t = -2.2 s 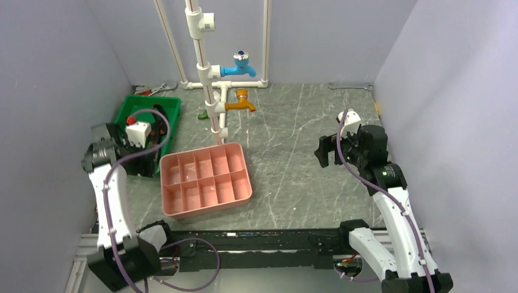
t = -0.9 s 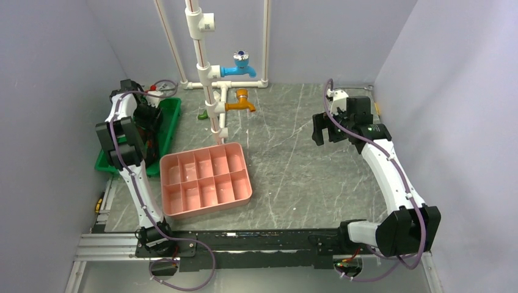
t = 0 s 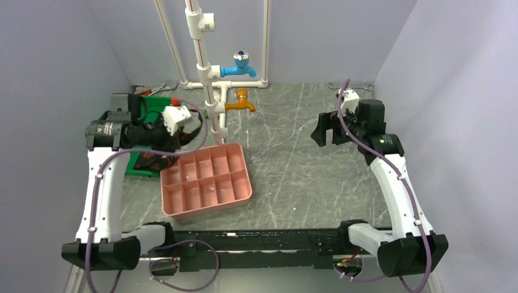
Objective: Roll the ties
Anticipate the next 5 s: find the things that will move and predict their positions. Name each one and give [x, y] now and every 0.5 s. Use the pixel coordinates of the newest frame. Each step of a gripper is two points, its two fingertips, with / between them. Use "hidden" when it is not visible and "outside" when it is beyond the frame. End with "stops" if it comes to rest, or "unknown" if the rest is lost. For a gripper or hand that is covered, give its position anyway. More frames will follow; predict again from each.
dark tie with orange flowers: [162, 151] [229, 143] [297, 134] [315, 120] [319, 134] [301, 150] [291, 159] [289, 159] [301, 163] [315, 177] [317, 180]
robot's left gripper: [180, 144]/[180, 144] [257, 139]/[257, 139] [319, 100]/[319, 100] [349, 86]/[349, 86] [317, 96]/[317, 96] [284, 117]/[284, 117] [279, 112]/[279, 112] [281, 114]/[281, 114] [278, 134]/[282, 137] [257, 157]/[261, 176] [245, 175]/[244, 183]
robot's right gripper: [312, 135]/[334, 130] [340, 117]/[362, 123] [364, 128]/[386, 136] [361, 134]/[382, 140] [356, 145]/[377, 145] [328, 178]/[345, 166] [313, 183]/[323, 163] [312, 173]/[312, 171] [340, 163]/[341, 163] [352, 176]/[352, 175] [359, 177]/[359, 177]

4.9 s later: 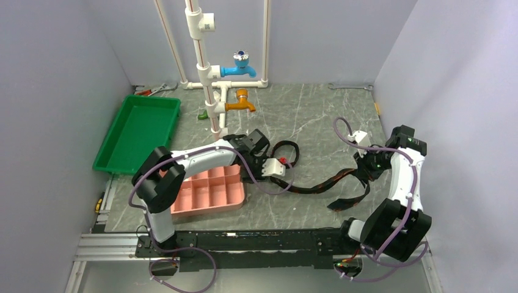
green tray: [138, 134] [138, 134] [139, 134] [139, 134] [139, 134] [143, 136] [149, 132] [157, 127] [156, 120] stops
pink compartment tray: [200, 181] [196, 185] [193, 188] [193, 188] [193, 188] [193, 188] [193, 188] [195, 188] [195, 189] [182, 190] [156, 193]
robot's left gripper: [253, 173]/[252, 182] [241, 166]/[238, 180] [237, 148]/[236, 166] [168, 132]/[186, 148] [156, 111]/[173, 115] [182, 129]/[188, 133] [194, 124]/[195, 137] [181, 107]/[185, 125] [182, 145]/[183, 168] [255, 176]/[251, 193] [208, 176]/[209, 186]

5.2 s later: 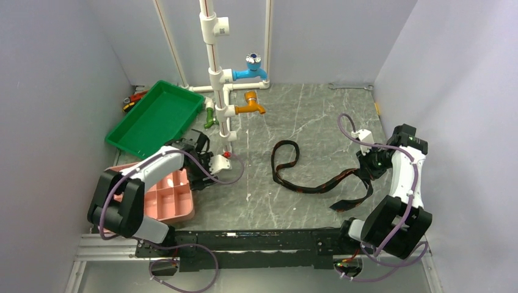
dark tie with orange flowers: [319, 179] [319, 179] [320, 180] [315, 184] [308, 185] [309, 188] [301, 190] [290, 187] stops
robot's left gripper: [200, 174]/[202, 189] [266, 156]/[259, 179] [272, 162]/[265, 172] [245, 193]/[245, 193] [244, 174]/[236, 189] [250, 164]/[243, 173] [229, 184]/[229, 184] [212, 191]/[212, 191] [217, 176]/[213, 189] [227, 170]/[225, 185] [228, 176]/[226, 190]
robot's right gripper: [361, 176]/[361, 176] [362, 177]/[362, 177] [364, 176]/[364, 176] [360, 175]/[360, 175] [358, 172]/[358, 171] [359, 176]/[359, 176] [360, 187]/[360, 187] [339, 179]/[340, 178] [363, 170]/[371, 163] [344, 193]/[348, 189] [371, 186]/[380, 174]

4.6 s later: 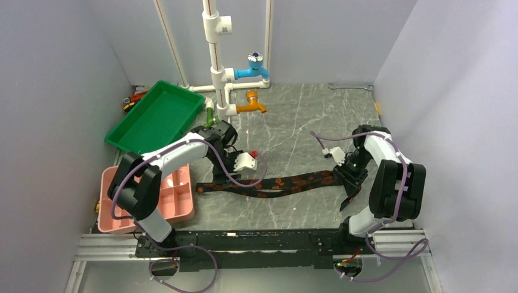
dark tie with orange flowers: [285, 185] [290, 183] [293, 183] [293, 183] [293, 183] [294, 183] [298, 182] [298, 182] [298, 181] stops
robot's left gripper: [230, 172]/[228, 187] [228, 176]/[225, 190] [227, 174]/[225, 189] [228, 169]/[225, 187] [228, 168]/[226, 186] [228, 168]/[226, 186] [234, 166]/[230, 187] [273, 164]/[268, 185] [280, 180]/[276, 198] [276, 178]/[275, 183] [275, 177]/[274, 185]
robot's right gripper: [349, 196]/[353, 192] [377, 179]/[387, 167] [370, 168]/[380, 159] [344, 178]/[353, 177] [344, 180]/[353, 179] [353, 173]/[354, 173] [364, 176]/[364, 176] [367, 175]/[367, 175] [367, 175]/[368, 175] [367, 174]/[369, 174] [377, 171]/[388, 172]

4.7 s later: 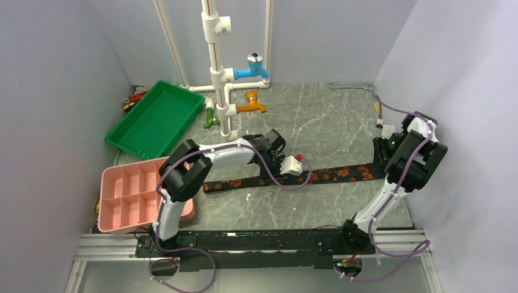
dark tie with orange flowers: [299, 177] [299, 177] [299, 176] [315, 175] [336, 174] [330, 175] [322, 176] [322, 176] [322, 177] [325, 180] [330, 185]
robot's left gripper: [275, 178]/[275, 185] [275, 177]/[274, 185] [275, 175]/[272, 188] [267, 169]/[265, 190] [260, 171]/[259, 193] [255, 165]/[255, 188] [250, 153]/[255, 178] [253, 169]/[254, 193] [259, 172]/[260, 195] [264, 175]/[265, 191] [277, 188]/[277, 195]
robot's right gripper: [373, 169]/[381, 170] [373, 173]/[390, 173] [379, 175]/[379, 175] [398, 169]/[399, 169] [417, 163]/[418, 163] [396, 151]/[397, 151] [347, 166]/[364, 163] [334, 153]/[350, 137] [310, 182]/[312, 163] [327, 184]/[326, 170] [337, 190]/[337, 183]

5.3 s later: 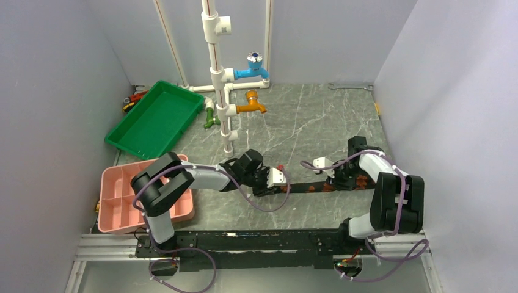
robot's left gripper: [274, 186]/[274, 193] [256, 179]/[259, 200] [253, 179]/[257, 199] [262, 181]/[267, 195] [270, 182]/[276, 182] [275, 190]/[282, 184] [271, 193]/[279, 185] [275, 186]/[281, 181] [262, 170]/[267, 188] [250, 184]/[252, 205] [253, 181]/[255, 201]
robot's right gripper: [338, 190]/[338, 182] [329, 177]/[335, 158] [289, 174]/[292, 173] [292, 166]/[300, 167] [302, 160]/[315, 163] [303, 162]/[316, 164] [303, 162]/[315, 165] [303, 163]/[315, 166] [303, 168]/[307, 169] [280, 181]/[280, 181] [277, 184]/[277, 184]

